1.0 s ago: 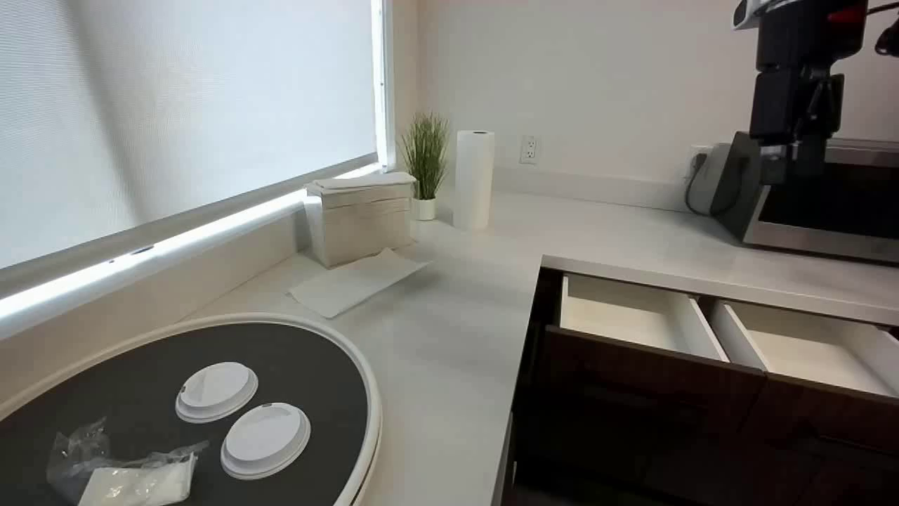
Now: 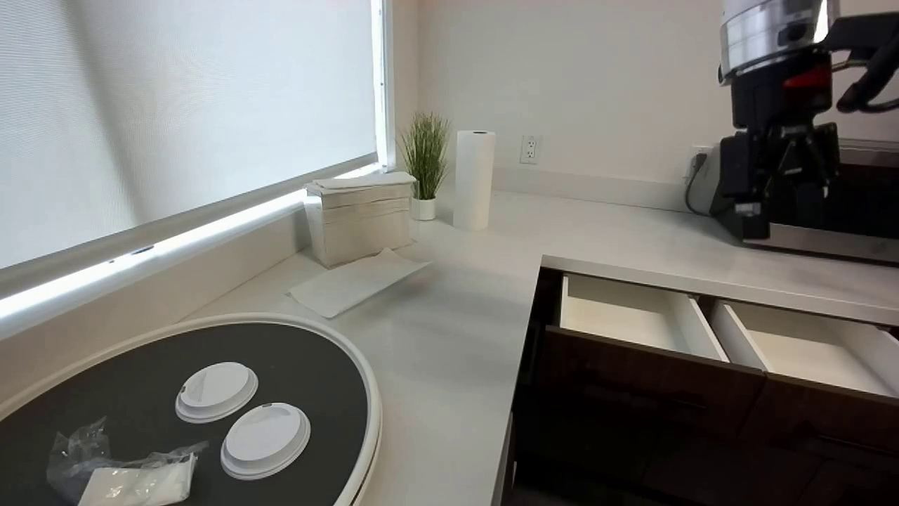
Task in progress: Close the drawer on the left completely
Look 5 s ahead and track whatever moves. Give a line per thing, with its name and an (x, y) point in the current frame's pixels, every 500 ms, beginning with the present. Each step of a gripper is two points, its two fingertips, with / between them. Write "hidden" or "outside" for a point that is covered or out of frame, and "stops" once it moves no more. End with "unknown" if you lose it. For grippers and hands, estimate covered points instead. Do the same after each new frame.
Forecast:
dark wooden drawer with white interior: (643, 353) (643, 353) (643, 353) (643, 353) (643, 353) (643, 353) (643, 352) (642, 349) (640, 345) (638, 340) (633, 332)
gripper: (810, 219)/(761, 234) (758, 320)/(694, 327) (744, 333)/(681, 338) (719, 345)/(658, 348) (673, 381)/(628, 378) (635, 384)/(624, 382) (621, 368)/(621, 368) (624, 363)/(624, 363) (623, 361)/(623, 361) (616, 342)/(616, 342) (609, 335)/(609, 335)

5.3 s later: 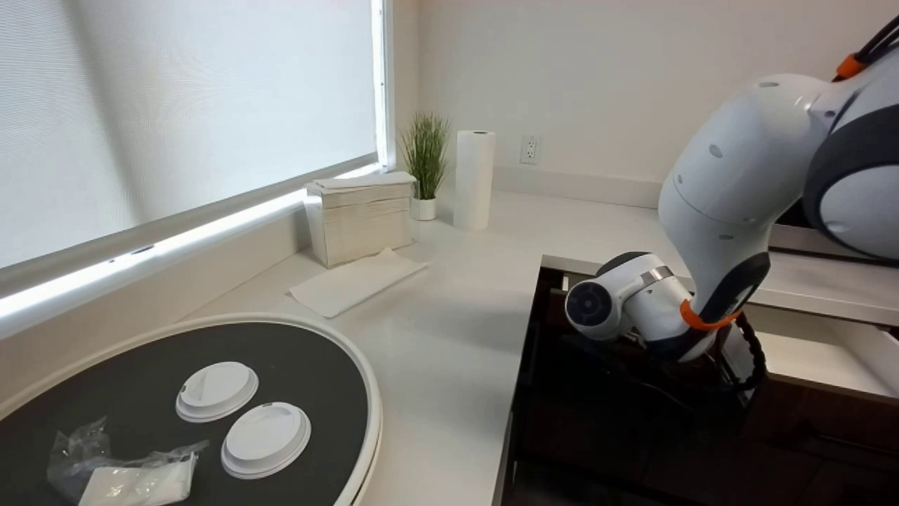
gripper: (610, 329)/(610, 329) (617, 316)/(616, 315) (619, 308)/(619, 307) (624, 302)/(623, 302) (628, 301)/(628, 301) (633, 301)/(633, 301) (635, 300)/(634, 299) (640, 289)/(639, 288) (633, 266)/(633, 266) (640, 282)/(626, 277) (650, 295)/(616, 295)

